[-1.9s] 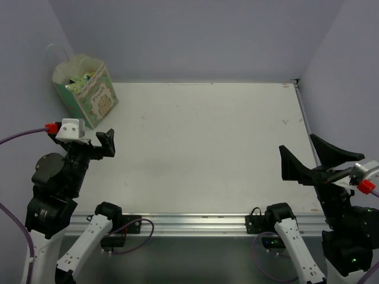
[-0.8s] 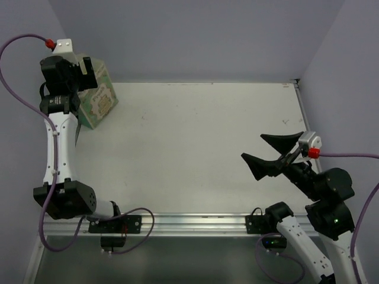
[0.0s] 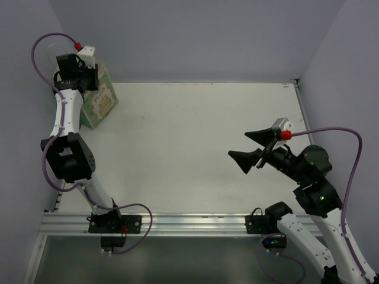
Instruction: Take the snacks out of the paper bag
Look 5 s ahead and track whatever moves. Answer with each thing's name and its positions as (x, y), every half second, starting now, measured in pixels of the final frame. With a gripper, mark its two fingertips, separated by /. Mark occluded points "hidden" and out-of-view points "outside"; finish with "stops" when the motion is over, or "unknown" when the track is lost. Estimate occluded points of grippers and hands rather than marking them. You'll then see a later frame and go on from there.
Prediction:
green printed paper bag: (86, 91) (111, 109) (152, 130) (166, 136) (168, 137) (168, 137) (168, 137) (167, 136) (166, 137) (165, 145) (165, 145)
small green snack packet: hidden (115, 104) (145, 126) (161, 137) (163, 139) (163, 139) (163, 139) (163, 139) (163, 144) (159, 153) (159, 153)
flat green snack packet: hidden hidden hidden (173, 127) (173, 127) (173, 127) (173, 127) (173, 127) (171, 132) (169, 140) (169, 140)
blue M&M's packet: hidden hidden hidden (177, 139) (177, 139) (177, 139) (177, 139) (177, 140) (174, 148) (168, 159) (167, 159)
blue and white snack bag: hidden hidden hidden hidden (159, 132) (159, 132) (159, 132) (158, 132) (157, 136) (153, 146) (153, 146)
orange snack bag: hidden hidden (172, 121) (177, 125) (179, 125) (179, 125) (179, 125) (178, 126) (175, 128) (174, 135) (174, 135)
robot's left gripper: (94, 82)/(99, 82) (119, 86)/(119, 86) (166, 116)/(166, 116) (172, 123)/(191, 133) (125, 91)/(150, 98) (134, 107)/(149, 112) (146, 110)/(151, 112) (151, 107)/(151, 107) (158, 108)/(158, 108) (152, 119)/(152, 119) (153, 119)/(153, 119)
robot's right gripper: (229, 151)/(244, 133) (230, 152)/(245, 134) (232, 153)/(248, 133) (233, 153)/(249, 133) (235, 153)/(251, 133) (234, 153)/(250, 133) (231, 152)/(246, 132) (220, 127)/(235, 108) (179, 130)/(189, 112) (166, 145)/(174, 131) (164, 149)/(170, 137)

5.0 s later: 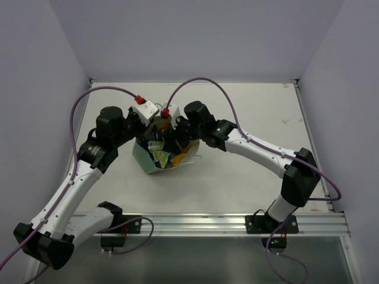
green printed paper bag: (165, 145) (164, 143) (162, 141) (159, 137) (158, 143) stops
small green snack packet: (159, 153) (162, 145) (178, 122) (235, 93) (204, 135) (204, 135) hidden hidden hidden hidden (203, 136)
flat green snack packet: (169, 140) (170, 139) (170, 138) (169, 137) (167, 143) (168, 143) (167, 143) hidden hidden (173, 140) (212, 107)
blue M&M's packet: (167, 159) (167, 158) (165, 156) (159, 154) (155, 159) (158, 160) (159, 161) stops
yellow M&M's packet: (177, 159) (176, 158) (174, 156) (168, 155) (164, 161) (167, 161) (168, 162) (169, 161) stops
robot's left gripper: (153, 119)/(153, 119) (151, 118)/(151, 118) (147, 114)/(147, 114) (149, 109)/(149, 109) (149, 113)/(149, 113) (148, 115)/(148, 115) (147, 119)/(147, 119) stops
robot's right gripper: (164, 149)/(170, 137) (168, 148)/(169, 147) (185, 122)/(185, 122) (229, 100)/(229, 100) (212, 128)/(223, 129) (186, 127)/(198, 113) (167, 149)/(173, 131) (165, 149)/(172, 130) (166, 144)/(169, 135) (171, 139)/(172, 136) (207, 99)/(210, 97)

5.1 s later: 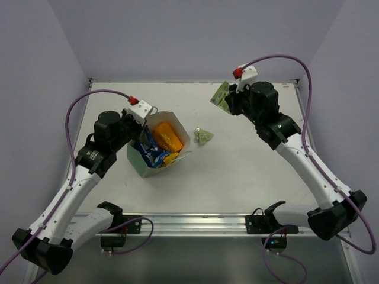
green printed paper bag: (158, 144) (159, 144) (160, 148) (159, 151) (159, 157) (159, 158) (159, 157) (159, 157) (158, 159) (156, 162) (155, 165)
flat green snack packet: (223, 98) (225, 127) (221, 133) hidden (221, 132) (221, 132) (221, 132) (221, 132) (220, 133) (219, 134) (219, 135)
blue M&M's packet: (160, 159) (160, 161) (160, 164) (158, 166) (156, 170) (155, 170) (155, 169) (163, 155) (187, 139) (211, 133) (233, 128)
yellow M&M's packet: (170, 159) (170, 161) (170, 164) (169, 167) (166, 174) (165, 174) (165, 173) (165, 172) (164, 173) (163, 175) (161, 176)
blue and white snack bag: (149, 148) (151, 150) (151, 152) (150, 155) (148, 160) (147, 160) (147, 159) (148, 159) (148, 160) (146, 162) (145, 164)
orange snack bag: (168, 137) (169, 139) (170, 142) (169, 144) (170, 148) (170, 148) (171, 148) (171, 150) (170, 152) (169, 154) (168, 156)
robot's left gripper: (145, 120)/(145, 120) (149, 117)/(149, 117) (148, 120)/(148, 120) (149, 124)/(149, 124) (151, 131)/(151, 131) (153, 130)/(153, 130) (153, 130)/(153, 130) (152, 129)/(152, 129) (150, 129)/(150, 129) (146, 134)/(146, 134) (149, 141)/(149, 141)
robot's right gripper: (226, 98)/(229, 96) (223, 126)/(228, 127) (200, 116)/(214, 108) (169, 159)/(172, 141) (164, 171)/(166, 154) (162, 175)/(164, 158) (161, 168)/(161, 165) (172, 157)/(172, 156) (235, 107)/(235, 107) (244, 124)/(245, 124) (235, 126)/(249, 130)

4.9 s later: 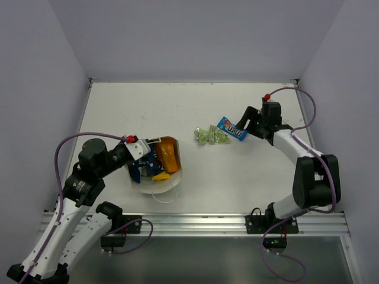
robot's right gripper: (236, 125)/(249, 131) (197, 141)/(208, 131) (176, 160)/(182, 143) (162, 170)/(163, 152) (163, 182)/(160, 168) (162, 181)/(160, 167) (165, 186)/(162, 172) (166, 184)/(164, 177) (166, 179)/(165, 179) (168, 177)/(168, 176) (168, 169)/(168, 169)

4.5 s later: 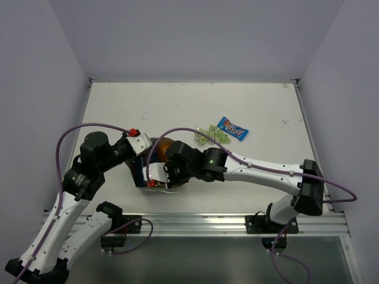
green printed paper bag: (154, 164) (153, 161) (152, 158) (150, 155) (149, 153) (147, 158) (147, 158) (145, 156) (141, 153) (145, 144) (147, 141)
blue and white snack bag: (144, 166) (143, 164) (142, 162) (140, 160) (139, 160) (139, 162) (139, 162) (137, 163) (134, 158) (140, 149) (152, 139)
orange snack bag: (166, 154) (165, 153) (163, 152) (161, 150) (159, 150) (158, 152) (158, 152) (157, 151) (152, 146) (157, 137) (159, 134)
robot's left gripper: (149, 139)/(149, 139) (148, 138)/(148, 138) (142, 132)/(142, 132) (139, 126)/(139, 126) (139, 126)/(139, 126) (136, 130)/(136, 130) (136, 130)/(136, 130) (134, 130)/(134, 130) (129, 126)/(129, 126) (135, 109)/(135, 109) (139, 116)/(139, 116)
robot's right gripper: (168, 177)/(168, 176) (168, 169)/(168, 168) (205, 110)/(205, 110) (251, 98)/(251, 98) (241, 110)/(252, 107) (176, 117)/(190, 106) (149, 148)/(159, 138) (139, 160)/(149, 151) (135, 154)/(142, 149) (142, 127)/(146, 125) (140, 136)/(148, 131)

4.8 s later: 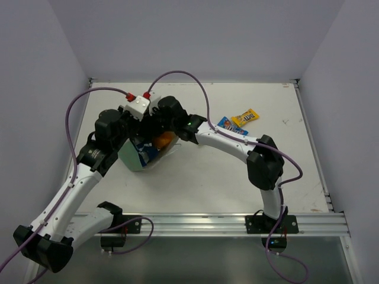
blue and white snack bag: (144, 146) (169, 124) (195, 101) (217, 82) (186, 108) (183, 107) (180, 108) stops
dark blue chip bag with red lettering: hidden hidden hidden (144, 150) (144, 151) (144, 151) (144, 151) (144, 152) (144, 152) (149, 137) (169, 120)
orange snack bag: (159, 134) (158, 134) (157, 133) (157, 134) (158, 137) (158, 137) (157, 138) (153, 138) (152, 138) (153, 142) (153, 143)
robot's left gripper: (138, 114)/(138, 114) (139, 115)/(139, 115) (135, 113)/(135, 113) (135, 114)/(135, 114) (138, 118)/(138, 118) (139, 119)/(139, 119) (138, 119)/(138, 119) (138, 120)/(138, 120) (137, 122)/(137, 122) (135, 121)/(135, 121) (132, 121)/(132, 121)
robot's right gripper: (139, 133)/(147, 128) (149, 135)/(149, 135) (172, 100)/(172, 100) (212, 70)/(212, 70) (190, 96)/(195, 96) (194, 96)/(210, 91) (153, 143)/(163, 128) (146, 155)/(158, 144) (148, 150)/(150, 149) (151, 141)/(152, 141) (204, 91)/(204, 90)

